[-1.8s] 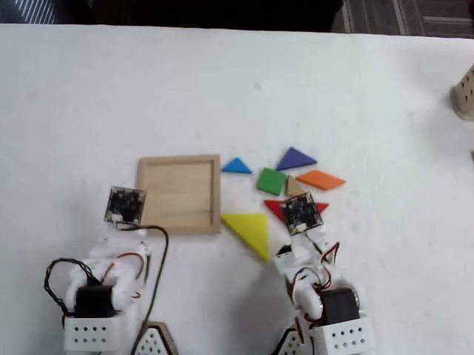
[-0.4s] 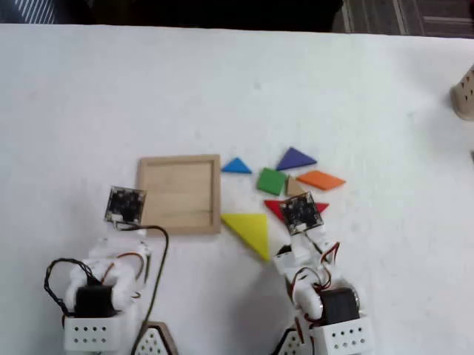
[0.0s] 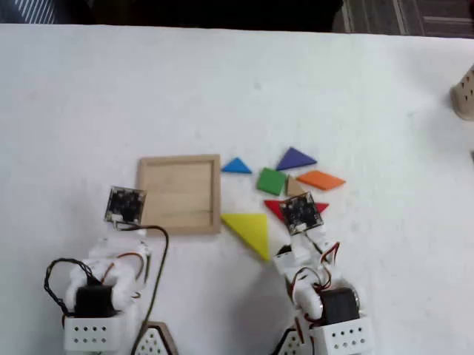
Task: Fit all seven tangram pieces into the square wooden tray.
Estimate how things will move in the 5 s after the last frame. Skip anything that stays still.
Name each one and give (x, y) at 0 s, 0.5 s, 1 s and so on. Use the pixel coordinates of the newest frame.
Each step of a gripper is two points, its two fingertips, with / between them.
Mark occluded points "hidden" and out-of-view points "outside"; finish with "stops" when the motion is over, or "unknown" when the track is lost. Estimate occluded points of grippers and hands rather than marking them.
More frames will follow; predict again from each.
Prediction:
square wooden tray: (179, 195) (179, 195) (179, 195) (179, 195) (179, 195) (179, 195) (179, 195) (179, 194) (172, 193) (163, 192) (159, 192)
left gripper: (124, 228)/(132, 229) (124, 228)/(132, 229) (124, 228)/(132, 229) (128, 224)/(136, 226) (131, 221)/(139, 223) (129, 200)/(136, 201) (167, 180)/(175, 183) (191, 178)/(199, 180) (194, 173)/(201, 174) (187, 168)/(194, 169) (197, 173)/(204, 175)
right gripper: (301, 235)/(294, 237) (301, 235)/(294, 237) (300, 236)/(293, 238) (299, 236)/(292, 238) (307, 234)/(300, 236) (308, 234)/(301, 236) (308, 234)/(301, 236) (310, 234)/(303, 236) (311, 234)/(304, 236) (311, 234)/(304, 236) (315, 233)/(308, 235)

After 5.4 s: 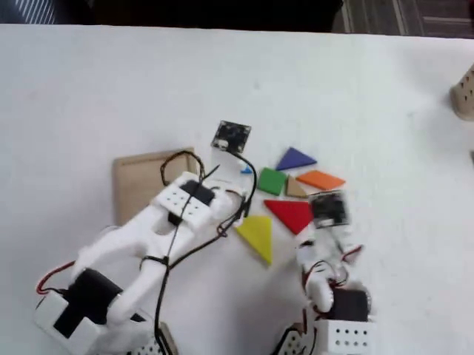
square wooden tray: (159, 192) (159, 192) (159, 192) (159, 192) (159, 192) (161, 192) (163, 192) (191, 196) (199, 196) stops
left gripper: (220, 187)/(227, 190) (220, 187)/(227, 190) (183, 171)/(190, 172) (135, 155)/(142, 154) (112, 149)/(119, 147) (110, 148)/(117, 146) stops
right gripper: (324, 232)/(317, 234) (343, 230)/(335, 231) (327, 222)/(320, 224) (297, 198)/(290, 200) (259, 180)/(251, 183) (237, 179)/(230, 182) (216, 177)/(209, 180) (239, 175)/(232, 177) (248, 173)/(240, 175) (238, 181)/(231, 183) (210, 197)/(203, 202)

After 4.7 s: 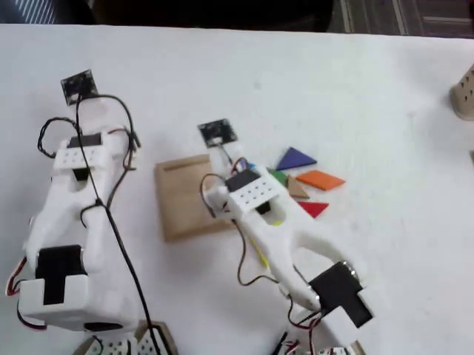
square wooden tray: (201, 196) (201, 195) (186, 192) stops
purple triangle: (295, 159) (295, 159) (295, 159) (295, 159) (295, 159) (295, 159) (293, 161) (292, 166) hidden hidden (304, 172)
green square: (271, 181) (271, 181) (271, 181) (271, 181) (271, 181) (271, 181) (271, 181) (271, 181) (269, 182) (262, 185) (259, 186)
left gripper: (108, 147)/(116, 145) (105, 148)/(113, 146) (96, 150)/(104, 147) (108, 151)/(116, 149) (116, 152)/(123, 149) stops
right gripper: (231, 186)/(224, 189) (196, 205)/(190, 210) (180, 201)/(174, 206) (248, 162)/(241, 165) (289, 140)/(279, 142) (295, 145)/(275, 153) (302, 154)/(280, 161) (304, 160)/(284, 172) (301, 163)/(281, 178) (302, 162)/(283, 178) (304, 161)/(287, 176)

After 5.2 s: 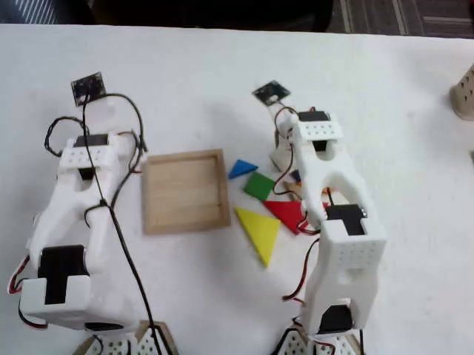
purple triangle: (304, 172) (295, 160) hidden hidden (195, 172) (195, 172) (195, 172) (195, 172) (197, 171) (203, 168) (208, 165)
left gripper: (116, 152)/(123, 149) (116, 152)/(123, 149) (109, 151)/(117, 149) (103, 150)/(111, 148) (102, 150)/(110, 148) (112, 152)/(120, 150) (136, 157)/(144, 156) (167, 167)/(174, 167) (184, 171)/(191, 172) (189, 168)/(197, 170) (195, 166)/(202, 167)
right gripper: (306, 161)/(289, 175) (298, 149)/(281, 162) (252, 158)/(236, 173) (206, 167)/(192, 184) (209, 159)/(193, 177) (239, 145)/(220, 160) (275, 133)/(252, 142) (293, 131)/(269, 135) stops

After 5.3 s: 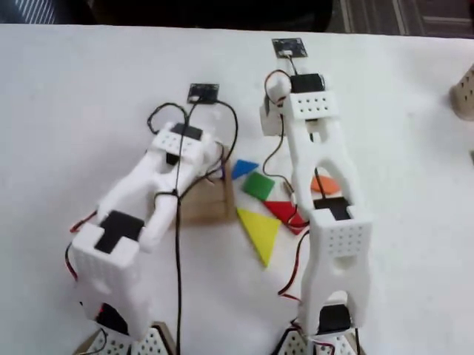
left gripper: (199, 164)/(206, 166) (198, 167)/(205, 169) (205, 172)/(212, 174) (221, 179)/(228, 182) (238, 186)/(245, 189) (243, 189)/(249, 192) (239, 189)/(245, 192) (241, 188)/(247, 192) (267, 187)/(273, 191) (293, 185)/(299, 190) (305, 176)/(313, 187)
right gripper: (293, 132)/(269, 135) (320, 152)/(296, 155) (341, 170)/(318, 171) (355, 184)/(333, 183) (369, 198)/(347, 196) (375, 204)/(355, 201) (377, 206)/(357, 202) (386, 214)/(367, 209) (422, 251)/(407, 240) (459, 288)/(447, 271) (459, 288)/(447, 271)

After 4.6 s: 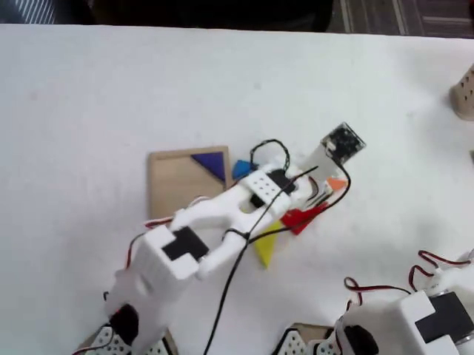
orange parallelogram: (324, 184) (327, 180) hidden hidden hidden hidden hidden hidden (327, 175) stops
left gripper: (295, 185)/(301, 191) (306, 177)/(313, 189) (308, 179)/(311, 196) (311, 177)/(317, 194) (314, 174)/(321, 191) (315, 173)/(321, 187) (314, 172)/(323, 191) (312, 167)/(324, 185) (306, 168)/(319, 187) (309, 161)/(324, 177) (310, 161)/(328, 173)

